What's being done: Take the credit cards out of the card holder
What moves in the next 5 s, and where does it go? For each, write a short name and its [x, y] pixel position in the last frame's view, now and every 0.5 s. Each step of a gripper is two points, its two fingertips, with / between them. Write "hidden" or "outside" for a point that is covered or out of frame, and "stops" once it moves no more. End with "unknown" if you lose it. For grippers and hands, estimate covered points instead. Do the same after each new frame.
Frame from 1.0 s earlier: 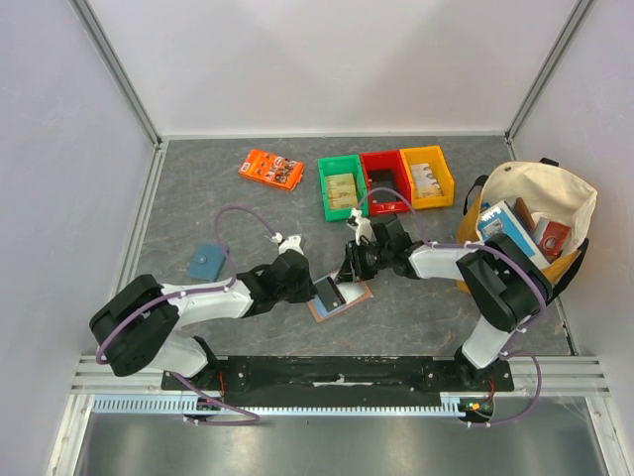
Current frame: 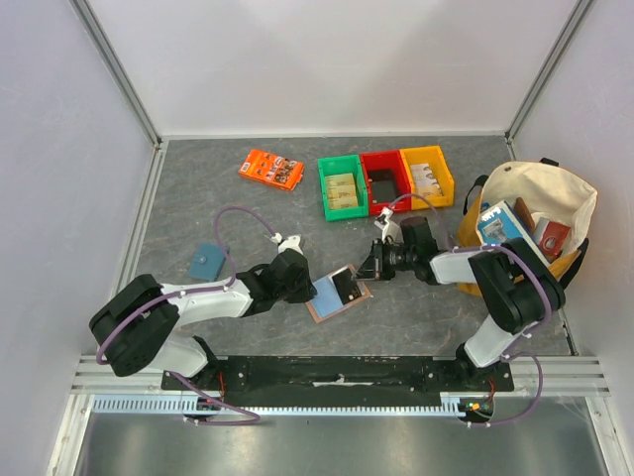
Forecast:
black credit card: [346, 286] [352, 254] [354, 237] [356, 229] [354, 230] [349, 241] [344, 251] [339, 261] [350, 217] [373, 195] [382, 187]
robot's left gripper: [315, 291]/[315, 291] [309, 274]/[326, 273] [324, 247]/[340, 250] [342, 246]/[350, 250] [348, 242]/[348, 242] [324, 242]/[324, 242] [325, 262]/[325, 262] [323, 265]/[324, 267] [262, 210]/[293, 224] [190, 207]/[228, 203] [180, 209]/[218, 203]
robot's right gripper: [353, 277]/[353, 277] [361, 246]/[361, 246] [365, 231]/[365, 231] [368, 226]/[368, 226] [366, 228]/[366, 228] [354, 232]/[360, 224] [352, 248]/[354, 239] [351, 254]/[351, 254] [365, 211]/[365, 211] [397, 176]/[397, 176] [384, 186]/[385, 186]

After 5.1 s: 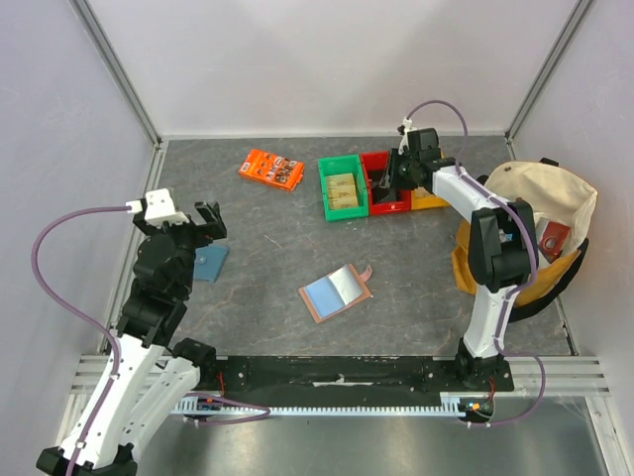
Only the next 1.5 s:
robot's left gripper: [177, 210]/[215, 202] [152, 221]/[189, 207] [131, 241]/[166, 227] [147, 244]/[181, 232]
robot's right gripper: [383, 184]/[392, 184] [422, 151]/[457, 155] [492, 195]/[534, 204] [505, 227]/[545, 239]

